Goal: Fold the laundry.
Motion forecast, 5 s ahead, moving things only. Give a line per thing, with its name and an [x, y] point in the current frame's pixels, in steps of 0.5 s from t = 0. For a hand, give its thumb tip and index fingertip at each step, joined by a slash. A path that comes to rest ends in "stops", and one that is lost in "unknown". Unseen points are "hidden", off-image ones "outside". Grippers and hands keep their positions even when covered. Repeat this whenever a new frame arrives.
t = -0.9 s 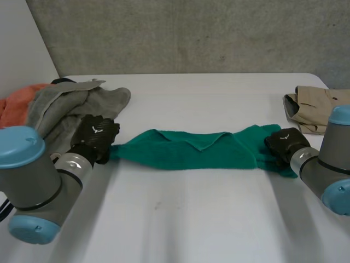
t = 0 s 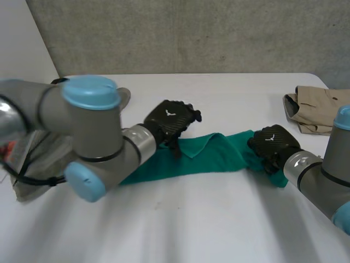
green towel: [194, 157] [189, 152] [195, 153] [187, 74] [186, 85] [184, 133] [175, 137] [170, 137] [167, 138] [179, 117] [189, 81]
left robot hand: [178, 157]/[199, 119] [169, 135]/[182, 114] [126, 122]/[133, 110] outside [79, 96]/[81, 82] [70, 94]/[74, 75] [71, 91]/[75, 71] [81, 90]/[84, 72] [85, 91]/[87, 75] [60, 70]/[59, 51] [42, 54]/[39, 32]
right robot hand: [268, 171]/[253, 150] [279, 161]/[265, 143] [293, 148]/[279, 133] [306, 64]/[298, 54] [288, 68]/[281, 58] [274, 105]/[266, 93] [274, 122]/[265, 106] [273, 150]/[263, 129] [269, 162]/[261, 139] outside outside

